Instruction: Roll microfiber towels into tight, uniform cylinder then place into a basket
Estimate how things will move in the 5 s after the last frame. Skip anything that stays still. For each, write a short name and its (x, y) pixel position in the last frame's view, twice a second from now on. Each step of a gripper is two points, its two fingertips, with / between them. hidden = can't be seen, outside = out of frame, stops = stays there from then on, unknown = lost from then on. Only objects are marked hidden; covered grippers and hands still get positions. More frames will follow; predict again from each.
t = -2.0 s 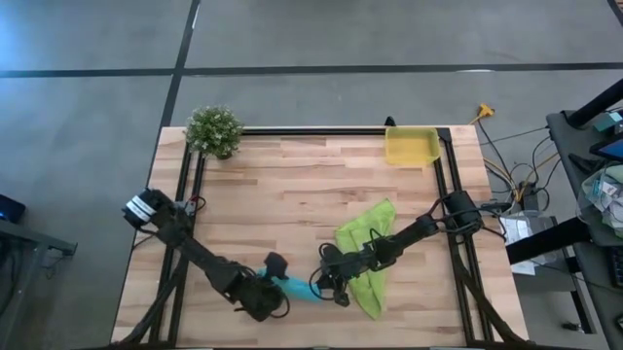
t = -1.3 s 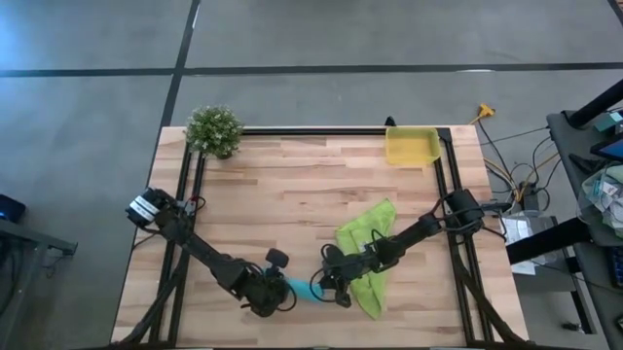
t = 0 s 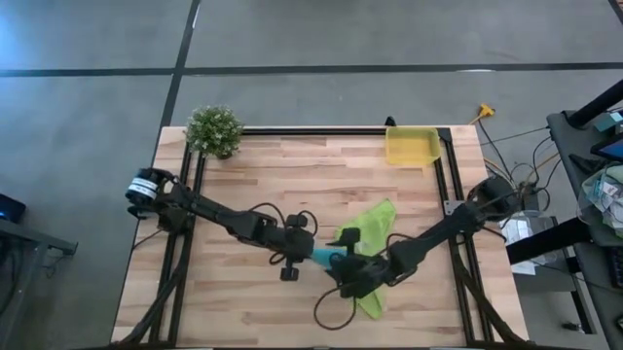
blue microfiber towel: (329, 258) (322, 259) (316, 264) (310, 268) (324, 249) (354, 196) (389, 151) (401, 140) (404, 138) (409, 144) (411, 145)
robot's left gripper: (312, 254)/(312, 255) (313, 264)/(313, 266) (310, 267)/(309, 268) (306, 274)/(305, 275) (304, 247)/(301, 255) (312, 203)/(309, 218) (324, 138)/(324, 153) (332, 122)/(332, 131) (323, 137)/(322, 142) (312, 143)/(311, 146) (309, 145)/(309, 148)
robot's right gripper: (325, 268)/(326, 244) (326, 260)/(325, 240) (328, 262)/(327, 251) (327, 257)/(327, 257) (342, 235)/(342, 235) (377, 186)/(377, 186) (412, 151)/(412, 151) (429, 139)/(430, 139) (431, 139)/(431, 139) (413, 141)/(413, 141) (425, 143)/(425, 142)

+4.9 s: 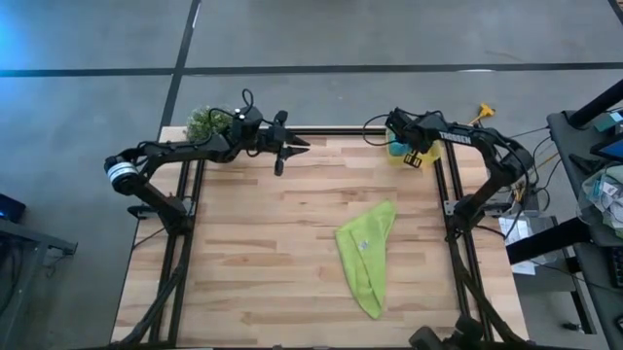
blue microfiber towel: (411, 145) (413, 147) (415, 147) (414, 147) (414, 147) (414, 146) (415, 146) (414, 147) (414, 147) (404, 148) (388, 148)
robot's right gripper: (426, 141)/(426, 141) (422, 148)/(425, 143) (425, 152)/(428, 142) (424, 150)/(428, 140) (419, 150)/(423, 140) (420, 152)/(428, 141) (422, 145)/(430, 132) (420, 148)/(429, 135) (423, 145)/(424, 144) (424, 134)/(425, 134) (410, 144)/(410, 144)

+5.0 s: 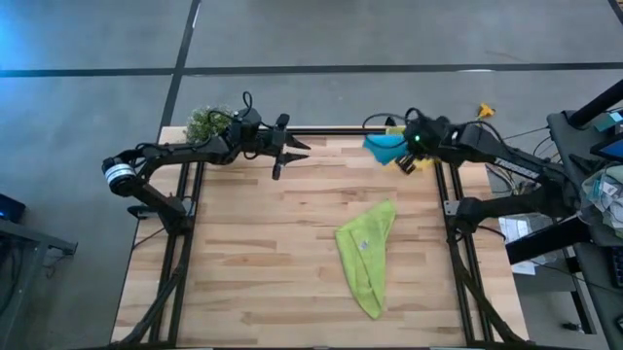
blue microfiber towel: (388, 148) (324, 214) (307, 243) (302, 236) (306, 228) (311, 226) (312, 226) (314, 225) (316, 225) (313, 216) (306, 202)
robot's left gripper: (310, 149)/(309, 155) (285, 197)/(280, 209) (264, 232)/(260, 243) (271, 226)/(269, 237) (282, 227)/(280, 236) (293, 222)/(290, 229) (288, 222)/(284, 229) (289, 221)/(285, 229) (296, 221)/(291, 228) (297, 217)/(294, 222) (296, 210)/(296, 210)
robot's right gripper: (410, 144)/(410, 144) (343, 209)/(343, 208) (315, 248)/(315, 248) (316, 232)/(317, 226) (321, 217)/(319, 205) (332, 236)/(331, 222) (338, 247)/(337, 234) stops

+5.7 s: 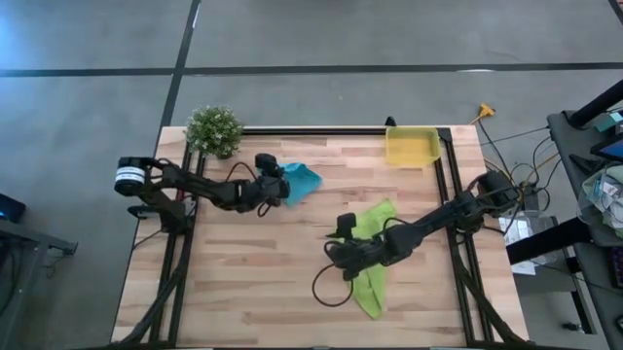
blue microfiber towel: (296, 183) (290, 179) (284, 175) (282, 172) (284, 174) (289, 185) (298, 191) (305, 197) (309, 201) stops
robot's left gripper: (283, 167)/(283, 167) (277, 167)/(278, 171) (260, 152)/(265, 163) (258, 174)/(262, 186) (263, 180)/(266, 192) (267, 183)/(266, 194) (273, 192)/(271, 203) (280, 208)/(279, 210) (280, 212)/(278, 218) (284, 214)/(280, 223) (294, 207)/(289, 216)
robot's right gripper: (327, 249)/(326, 235) (313, 229)/(312, 216) (293, 205)/(292, 194) (289, 205)/(287, 195) (292, 207)/(291, 199) (298, 212)/(298, 212) (308, 209)/(308, 209) (319, 212)/(319, 212) (327, 217)/(327, 217) stops

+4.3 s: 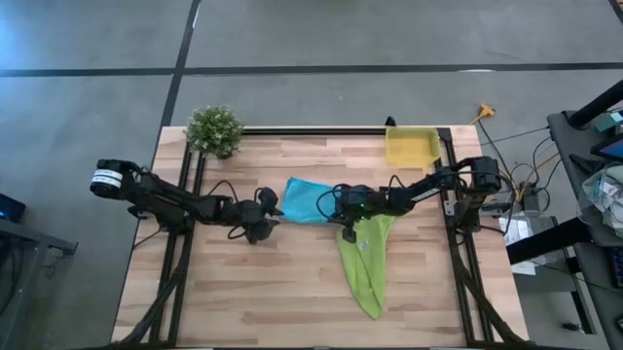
blue microfiber towel: (311, 201) (311, 200) (313, 200) (312, 204) (310, 211) (308, 218) (305, 222) (302, 222) stops
robot's left gripper: (283, 213)/(280, 220) (291, 208)/(286, 216) (291, 208)/(287, 216) (288, 217)/(288, 219) (292, 229)/(292, 229) (295, 238)/(295, 238) (291, 241)/(291, 241) (286, 243)/(286, 243) (284, 241)/(284, 241) (278, 236)/(277, 239) (274, 239)/(272, 243)
robot's right gripper: (326, 220)/(326, 220) (325, 219)/(325, 219) (326, 220)/(326, 220) (324, 217)/(324, 216) (330, 224)/(329, 220) (333, 237)/(330, 228) (329, 238)/(327, 231) (324, 234)/(324, 233) (324, 233)/(324, 233) (319, 239)/(319, 239) (323, 242)/(323, 242)

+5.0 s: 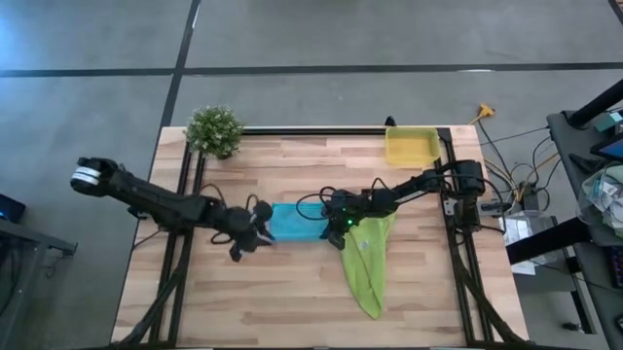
blue microfiber towel: (299, 222) (301, 222) (304, 222) (304, 222) (306, 223) (305, 224) (304, 229) (305, 235) (303, 238) stops
robot's left gripper: (274, 239)/(272, 243) (278, 239)/(275, 242) (280, 231)/(278, 234) (291, 240)/(287, 246) (293, 230)/(289, 243) (293, 239)/(292, 243) (293, 249)/(293, 249) (294, 250)/(294, 250) (293, 258)/(293, 258) (295, 251)/(295, 251) (296, 243)/(296, 243)

